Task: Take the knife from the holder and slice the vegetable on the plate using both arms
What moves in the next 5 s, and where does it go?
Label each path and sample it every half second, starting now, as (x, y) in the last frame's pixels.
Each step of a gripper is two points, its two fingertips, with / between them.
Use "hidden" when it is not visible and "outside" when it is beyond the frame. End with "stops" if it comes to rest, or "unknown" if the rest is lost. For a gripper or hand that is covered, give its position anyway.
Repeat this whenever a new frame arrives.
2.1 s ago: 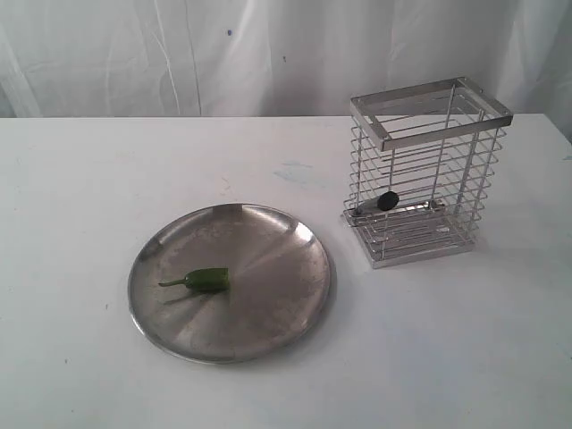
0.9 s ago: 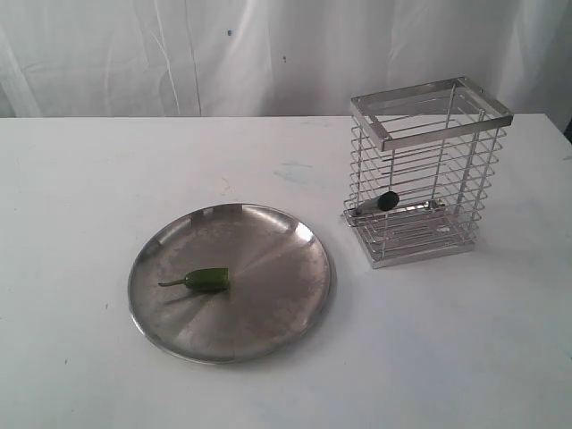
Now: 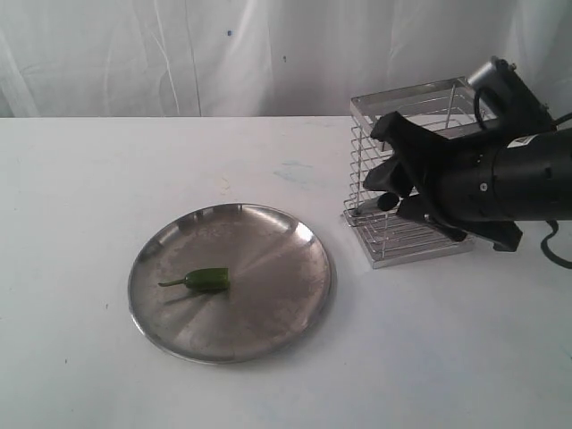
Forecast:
black-handled knife: (374, 205) (374, 205) (370, 205) (348, 205) (333, 186) (364, 177) (369, 185) (359, 213) (313, 200) (306, 239) (296, 302)
wire utensil holder: (424, 172) (424, 172) (422, 170) (376, 161) (359, 149) (383, 144) (388, 143) stops
green pepper: (202, 280) (202, 280) (202, 280) (197, 285) (195, 298) (194, 309) stops
robot's right gripper: (363, 183)/(395, 211) (360, 198)/(390, 225) (352, 199)/(373, 216) (351, 199)/(364, 207) (344, 176)/(358, 179) (377, 168)/(392, 166) (413, 140)/(428, 136) (377, 211)/(394, 202) (315, 206)/(331, 196) (303, 248)/(319, 238) (321, 313)/(337, 303)

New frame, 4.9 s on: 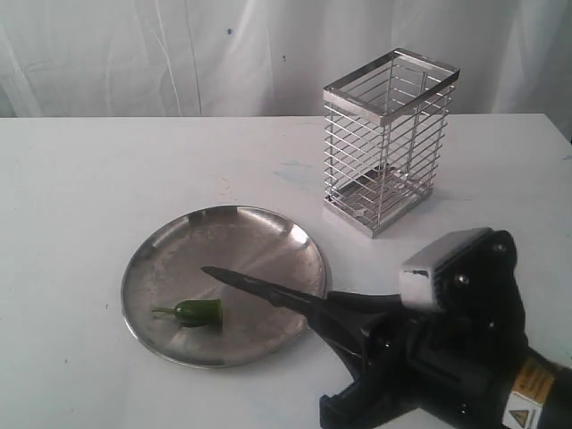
black-handled knife: (295, 301) (299, 304) (285, 285) (317, 263) (304, 248) (306, 247) (324, 241) (326, 236) (292, 263) (261, 284) (255, 245)
green pepper: (194, 313) (194, 313) (194, 313) (194, 313) (194, 313) (201, 306) (214, 289) (214, 296) stops
robot's left gripper: outside outside (48, 380)/outside (175, 302)/(177, 360) (208, 283)/(210, 337) (217, 282)/(228, 307) (219, 280)/(239, 295) (182, 259)/(219, 290) (129, 235)/(175, 258) (138, 252)/(185, 270) (213, 246)/(217, 246)
robot's right gripper: (307, 314)/(323, 304) (311, 321)/(328, 309) (303, 305)/(319, 294) (315, 274)/(333, 268) (304, 258)/(322, 252) (304, 257)/(322, 251) (320, 259)/(338, 249) (331, 242)/(349, 232) (289, 283)/(305, 271) (253, 307)/(270, 297) (255, 261)/(274, 251)

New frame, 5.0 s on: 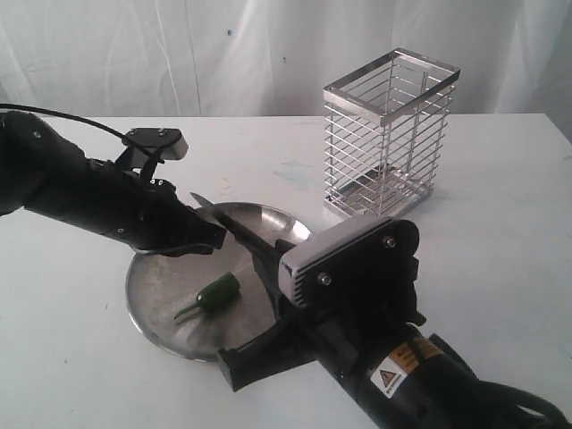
black-handled knife: (255, 245) (252, 247) (256, 259) (261, 274) (263, 291) (260, 311) (262, 312) (255, 313) stops
robot's left gripper: (213, 246)/(217, 246) (226, 210)/(228, 211) (227, 207)/(230, 208) (223, 216)/(225, 217) (219, 223)/(222, 224) (206, 229)/(209, 230) (207, 228)/(210, 229) (209, 227)/(211, 228) (212, 248)/(214, 248) (226, 255)/(229, 256) (237, 250)/(240, 251)
robot's right gripper: (255, 261)/(274, 251) (256, 300)/(274, 291) (262, 329)/(280, 319) (285, 334)/(303, 327) (277, 374)/(295, 365) (274, 386)/(291, 376) (276, 383)/(293, 374) (272, 390)/(289, 380) (273, 383)/(290, 373) stops

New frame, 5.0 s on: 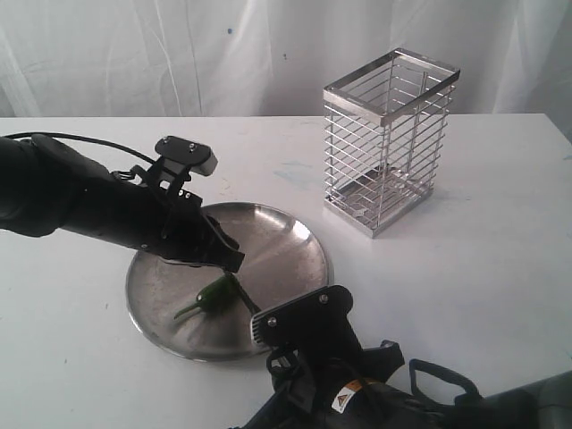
black-handled knife: (253, 310) (255, 308) (257, 306) (255, 306) (253, 306) (251, 310) (249, 313) (249, 313) (248, 318) (247, 324) (245, 327)
green pepper: (214, 294) (214, 294) (214, 294) (213, 294) (213, 294) (210, 296) (208, 297) (209, 297) (207, 298) (204, 300) (201, 302)
robot's left gripper: (237, 250)/(240, 251) (237, 261)/(239, 261) (236, 259)/(238, 260) (236, 259)/(238, 260) (236, 259)/(238, 260) (235, 264)/(238, 264) (236, 275)/(238, 276) (228, 237)/(230, 238) (221, 256)/(224, 257) (221, 259)/(224, 260) (218, 273)/(220, 274)
robot's right gripper: (274, 383)/(290, 373) (276, 378)/(293, 369) (276, 377)/(292, 368) (271, 367)/(288, 357) (272, 373)/(288, 363) (272, 373)/(289, 363) (271, 381)/(287, 371) (271, 381)/(287, 371) (271, 388)/(287, 378) (275, 410)/(291, 399) (270, 409)/(286, 398)

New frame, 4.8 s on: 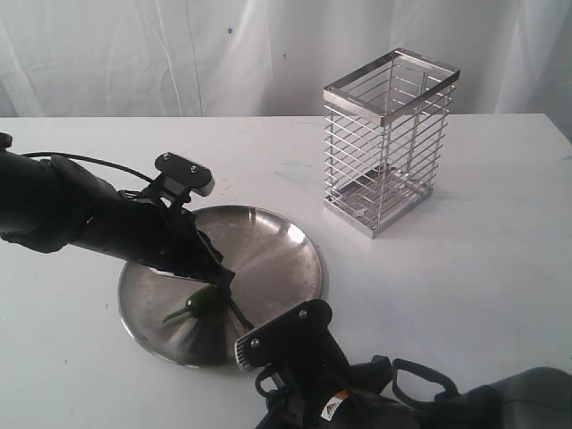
black-handled knife: (247, 325) (242, 330) (240, 332) (240, 332) (240, 332) (237, 329) (233, 325) (224, 315) (221, 317) (220, 318) (219, 322)
green pepper: (203, 300) (199, 303) (198, 305) (198, 305) (198, 305) (194, 303) (189, 299) (188, 298) (186, 298) (185, 299) (181, 303)
robot's left gripper: (221, 260)/(224, 261) (215, 267)/(217, 268) (225, 261)/(228, 262) (230, 292)/(238, 296) (222, 309)/(230, 313) (215, 266)/(224, 271) (188, 295)/(202, 304) (186, 293)/(201, 303) (184, 291)/(199, 301) (171, 247)/(187, 256) (173, 256)/(189, 266)
robot's right gripper: (270, 407)/(286, 397) (269, 412)/(285, 401) (269, 413)/(285, 402) (269, 413)/(285, 402) (269, 413)/(285, 402) (269, 413)/(285, 402) (257, 402)/(273, 391) (247, 373)/(263, 363) (244, 376)/(259, 365) (244, 376)/(259, 365) (243, 390)/(257, 378)

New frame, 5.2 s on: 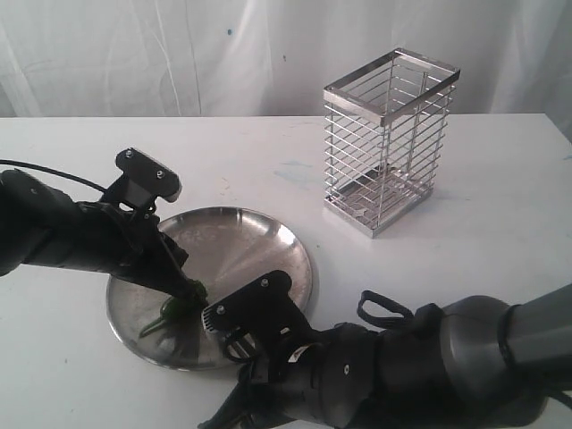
black-handled knife: (218, 325) (218, 326) (217, 326) (220, 329) (224, 332) stops
green pepper: (180, 305) (180, 305) (180, 306) (181, 307) (181, 307) (181, 307) (173, 315) (171, 316) (172, 316) stops
robot's left gripper: (175, 253)/(192, 262) (176, 252)/(192, 260) (176, 252)/(192, 261) (177, 254)/(193, 263) (178, 254)/(194, 263) (178, 255)/(194, 264) (178, 255)/(194, 264) (170, 262)/(187, 271) (178, 262)/(194, 270) (178, 239)/(194, 248) (168, 282)/(194, 300)
robot's right gripper: (242, 390)/(257, 379) (242, 391)/(257, 379) (233, 399)/(261, 377) (230, 388)/(258, 366) (225, 355)/(253, 337) (213, 350)/(241, 331) (217, 354)/(229, 346) (217, 354)/(229, 346) (216, 354)/(229, 345) (216, 355)/(228, 347) (223, 352)/(235, 344)

